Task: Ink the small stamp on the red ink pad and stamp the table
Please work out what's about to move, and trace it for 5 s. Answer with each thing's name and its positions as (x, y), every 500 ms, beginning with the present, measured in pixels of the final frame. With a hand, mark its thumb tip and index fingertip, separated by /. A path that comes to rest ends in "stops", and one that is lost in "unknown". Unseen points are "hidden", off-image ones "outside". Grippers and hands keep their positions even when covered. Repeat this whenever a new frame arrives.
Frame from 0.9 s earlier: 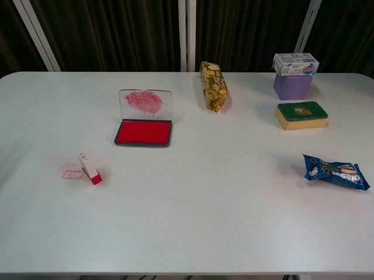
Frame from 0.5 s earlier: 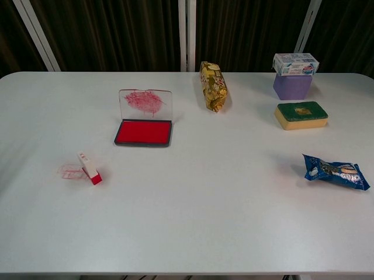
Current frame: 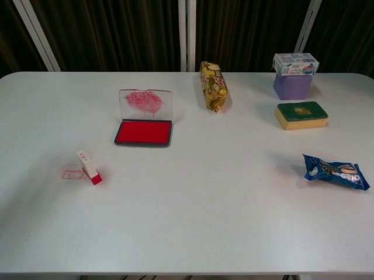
small white and red stamp: (90, 169) (90, 169) (90, 169) (90, 169) (90, 168) (91, 166) (94, 160) (118, 134) (135, 119) (141, 119) (143, 125)
silver and black robot hand: outside (23, 174)/(73, 117) (60, 173)/(100, 136) (78, 178)/(105, 157) (85, 174)/(103, 161) (90, 172)/(98, 164) (95, 166)/(101, 157) (122, 139)/(126, 130) (141, 121)/(144, 112) (147, 120)/(150, 113) (149, 128)/(151, 120)

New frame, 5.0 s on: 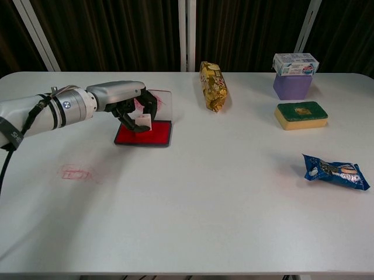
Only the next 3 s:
small white and red stamp: (143, 125) (138, 117) (90, 128) (63, 158) (62, 164) stops
silver and black robot hand: (149, 128)/(151, 120) (144, 119)/(146, 111) (95, 131)/(99, 121) (67, 161)/(71, 152) (67, 168)/(70, 158) (67, 170)/(72, 162) (67, 169)/(74, 163)

